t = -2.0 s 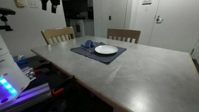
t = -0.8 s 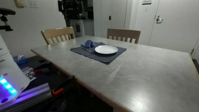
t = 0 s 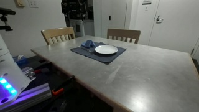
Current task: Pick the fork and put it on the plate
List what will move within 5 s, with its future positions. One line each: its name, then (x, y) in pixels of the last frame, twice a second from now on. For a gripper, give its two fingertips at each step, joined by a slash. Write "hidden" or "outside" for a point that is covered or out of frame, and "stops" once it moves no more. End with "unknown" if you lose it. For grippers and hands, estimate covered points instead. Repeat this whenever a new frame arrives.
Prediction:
gripper: (83, 20)/(70, 20) (89, 25)/(78, 27) (89, 30)/(79, 31) (88, 30)/(78, 31) (86, 34)/(77, 36) (90, 39)/(82, 42) (90, 45)/(82, 48) (90, 46)/(83, 49) (89, 48)/(80, 51) (87, 49)/(81, 52) (87, 49)/(84, 51)

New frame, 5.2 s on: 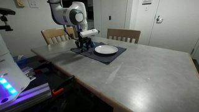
metal fork: (87, 50) (87, 50) (86, 50) (86, 50) (86, 50) (86, 51) (86, 51) (86, 51) (85, 51) (85, 51) (91, 50)
gripper: (87, 50)/(82, 51) (88, 50)/(80, 53) (87, 50)/(82, 52) (88, 47)/(80, 50) (88, 49)/(82, 51) (86, 50)/(85, 51) (87, 49)/(84, 50) (87, 49)/(83, 51) (85, 51)/(84, 52) (85, 51)/(84, 51) (88, 47)/(87, 47)

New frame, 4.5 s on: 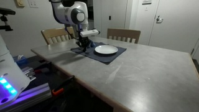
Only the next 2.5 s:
metal fork: (85, 51) (92, 49) (99, 48) (104, 47) stops
gripper: (85, 51)/(84, 51) (89, 47)/(88, 47) (98, 44)/(97, 45) (104, 47)/(103, 47) (104, 49)/(103, 49) (104, 48)/(102, 49)

